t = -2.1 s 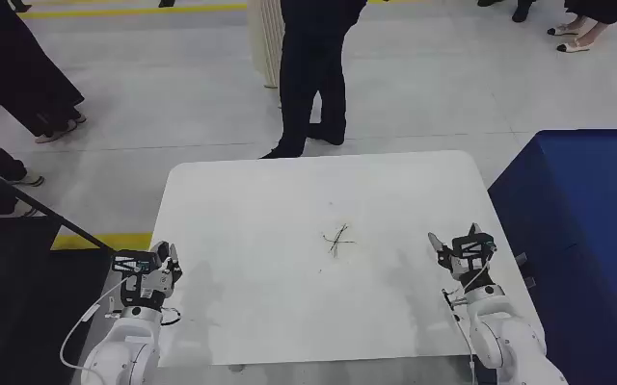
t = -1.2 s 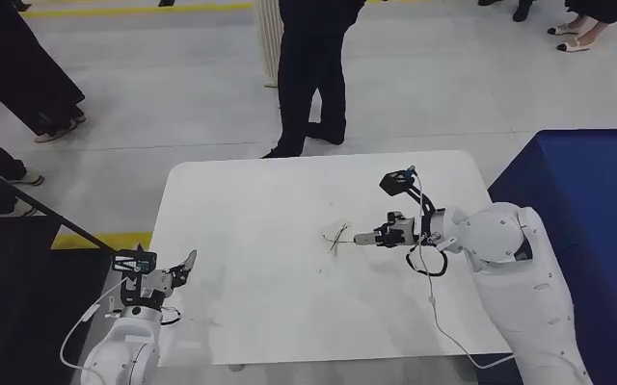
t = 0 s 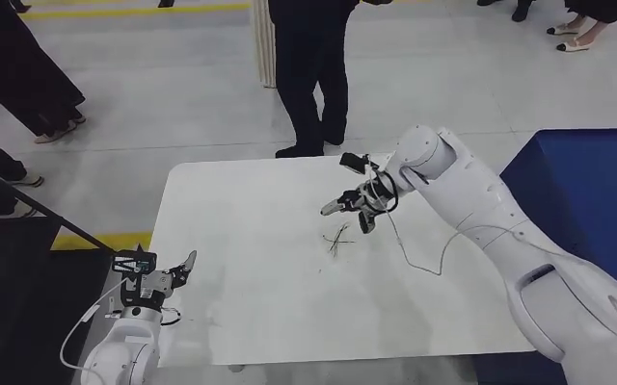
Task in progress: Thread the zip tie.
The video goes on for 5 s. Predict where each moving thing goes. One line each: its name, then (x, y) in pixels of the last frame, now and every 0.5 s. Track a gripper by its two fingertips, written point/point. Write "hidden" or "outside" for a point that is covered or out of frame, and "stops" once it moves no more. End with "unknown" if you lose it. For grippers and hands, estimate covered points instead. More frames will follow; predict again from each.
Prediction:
robot's right gripper: (321, 212)/(362, 227) (327, 231)/(345, 237) (325, 235)/(344, 242) (327, 239)/(342, 245) (330, 241)/(341, 245) (331, 239)/(338, 242) (328, 236)/(335, 239) (326, 239)/(329, 241) (332, 245)/(333, 245) stops

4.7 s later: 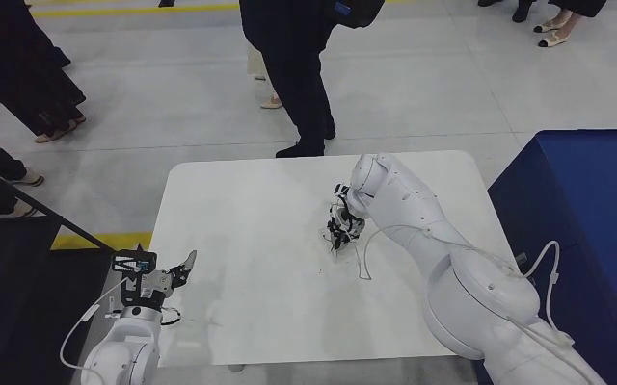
robot's right gripper: (332, 245)/(333, 245) (331, 239)/(332, 239) (331, 239)/(332, 239) (331, 239)/(331, 239) (334, 243)/(334, 244) (327, 242)/(341, 247) (329, 245)/(341, 249) (331, 248)/(337, 251) (335, 250)/(336, 250) (347, 244)/(347, 244) (342, 239)/(343, 239)

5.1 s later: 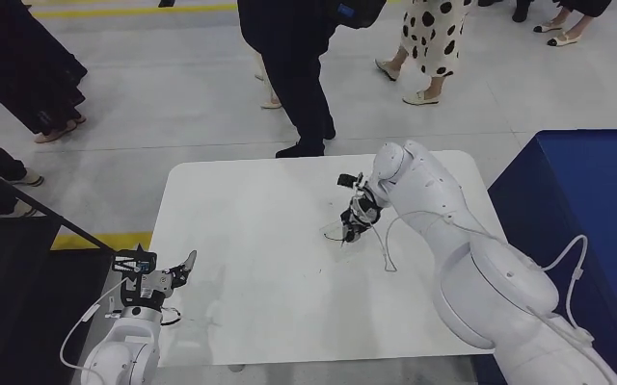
robot's right gripper: (342, 238)/(342, 238) (344, 244)/(345, 244) (333, 242)/(344, 243) (329, 240)/(337, 241) (332, 241)/(337, 241) (334, 240)/(335, 240) (345, 235)/(346, 235) (340, 235)/(343, 233) (338, 233)/(338, 233) (334, 239)/(340, 232) (331, 242)/(338, 235)

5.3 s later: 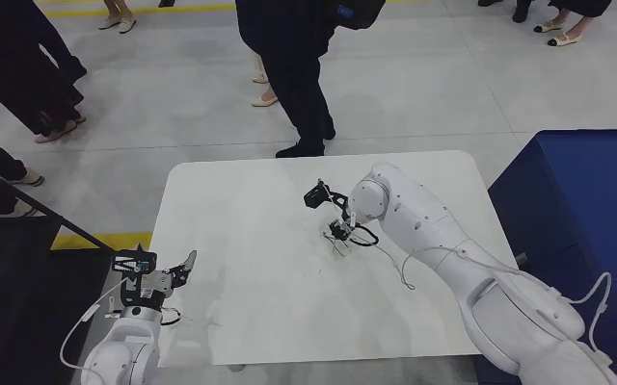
black zip tie: (340, 238) (340, 236) (329, 234) (336, 237) (343, 240) (344, 244) (335, 250) (327, 257) (319, 257) (302, 264) (318, 283)
robot's left gripper: (138, 245)/(200, 252) (138, 245)/(200, 252) (138, 245)/(200, 252) (138, 245)/(200, 252) (262, 287)/(294, 300) (297, 290)/(301, 294) (319, 288)/(320, 296) (320, 279)/(321, 282) (316, 277)/(316, 277) (285, 273)/(286, 273) (296, 282)/(297, 282)
robot's right gripper: (334, 237)/(334, 237) (334, 237)/(334, 237) (320, 234)/(320, 233) (339, 239)/(339, 238) (346, 234)/(346, 234) (336, 242)/(336, 242) (321, 257)/(321, 257) (318, 261)/(318, 261) (318, 261)/(317, 260) (364, 232)/(349, 257) (372, 242)/(360, 292)

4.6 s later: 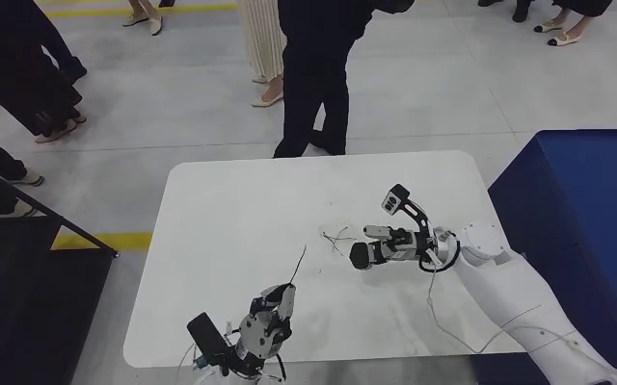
black zip tie: (297, 267) (323, 287) (339, 291) (351, 295) (353, 293) (354, 294) (352, 289) (352, 282) (356, 271) (358, 268) (350, 278)
robot's left gripper: (291, 282)/(292, 283) (313, 294)/(314, 295) (327, 300)/(327, 300) (345, 306)/(345, 306) (338, 298)/(339, 299) (342, 299)/(342, 299) (343, 300)/(344, 300) (297, 285)/(331, 304) (292, 271)/(342, 324) (295, 274)/(336, 329) (295, 274)/(336, 329)
robot's right gripper: (367, 229)/(351, 258) (379, 237)/(366, 293) (363, 238)/(360, 292) (343, 264)/(347, 299) (341, 281)/(345, 300) (340, 291)/(343, 302) (341, 298)/(341, 298) (343, 279)/(343, 280) (345, 272)/(345, 272) (339, 274)/(339, 274) (331, 293)/(330, 293)

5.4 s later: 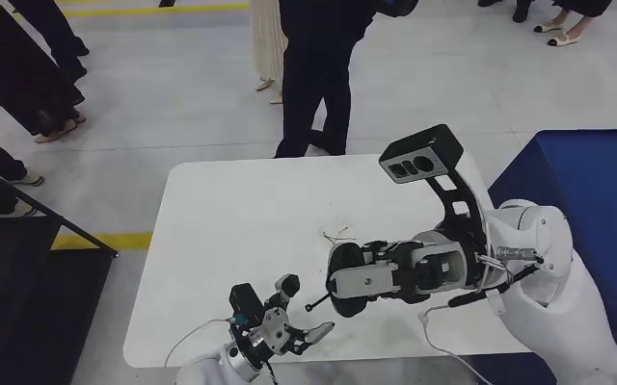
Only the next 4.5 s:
black zip tie: (344, 286) (323, 307) (301, 329) (346, 353) (319, 348) hidden hidden hidden hidden (401, 189)
robot's right gripper: (330, 289)/(329, 289) (262, 292)/(261, 293) (282, 291)/(281, 292) outside outside (328, 287)/(327, 289) outside outside (370, 164)/(370, 165) (392, 184)/(392, 184)

